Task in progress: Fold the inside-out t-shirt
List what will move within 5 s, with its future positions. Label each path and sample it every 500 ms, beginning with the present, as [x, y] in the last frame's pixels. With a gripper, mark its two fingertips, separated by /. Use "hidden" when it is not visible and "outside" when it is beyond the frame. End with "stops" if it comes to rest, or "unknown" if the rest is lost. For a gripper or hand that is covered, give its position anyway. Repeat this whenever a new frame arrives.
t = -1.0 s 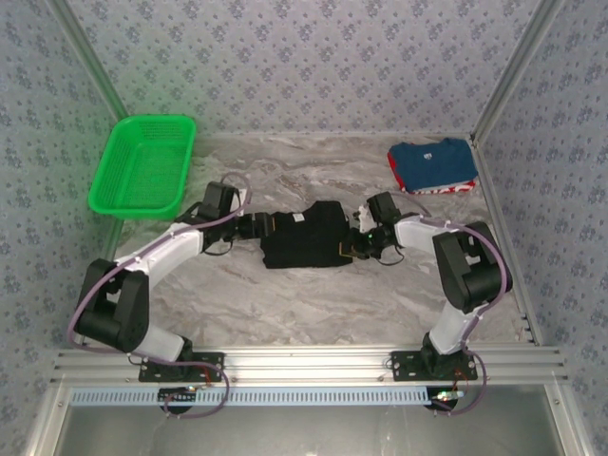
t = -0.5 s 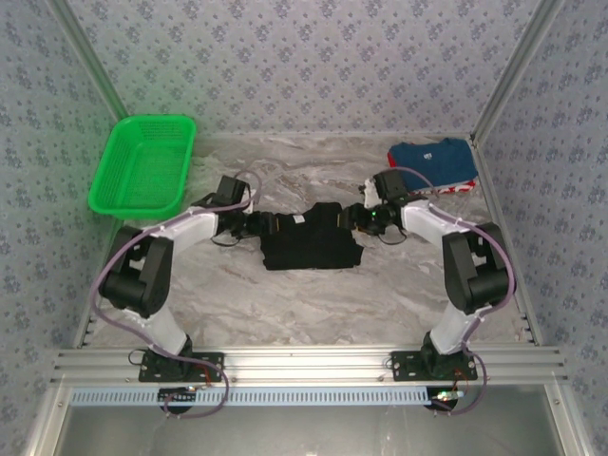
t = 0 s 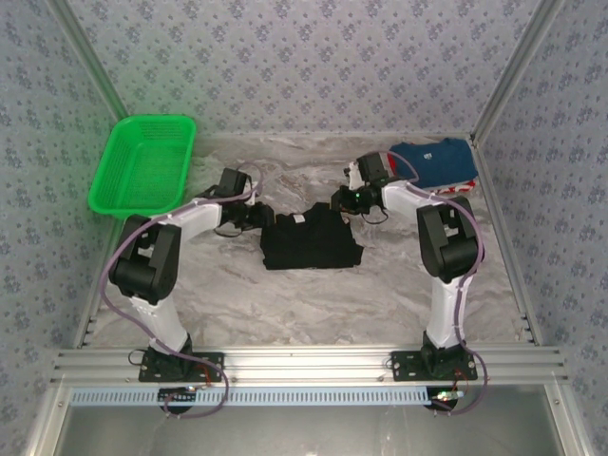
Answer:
black t-shirt: [311, 239] [312, 241] [313, 241] [310, 239] [308, 235] [314, 232] [359, 185] [410, 159] [427, 152] [426, 158] [433, 161]
robot's left gripper: [265, 222]/[273, 220] [274, 214]/[275, 214] [259, 213]/[277, 210] [260, 228]/[277, 224] [267, 236]/[282, 231] [261, 235]/[278, 230] [248, 222]/[266, 217] [253, 226]/[271, 221] [268, 229]/[286, 225] [278, 232]/[296, 229] [281, 233]/[299, 231]
robot's right gripper: [332, 206]/[336, 207] [348, 211]/[349, 211] [349, 230]/[368, 234] [330, 241]/[350, 247] [326, 236]/[333, 239] [334, 233]/[336, 233] [372, 173]/[374, 173] [416, 146]/[419, 145] [444, 137]/[447, 137] [454, 144]/[457, 143] [461, 151]/[464, 151]

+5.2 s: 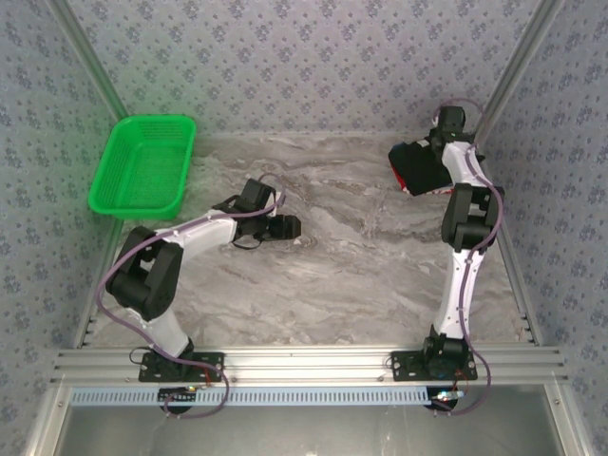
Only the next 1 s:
robot's left gripper: [280, 233]/[298, 231] [271, 228]/[290, 227] [174, 227]/[208, 218]
robot's right gripper: [458, 152]/[468, 148] [449, 135]/[482, 134] [401, 224]/[436, 225]

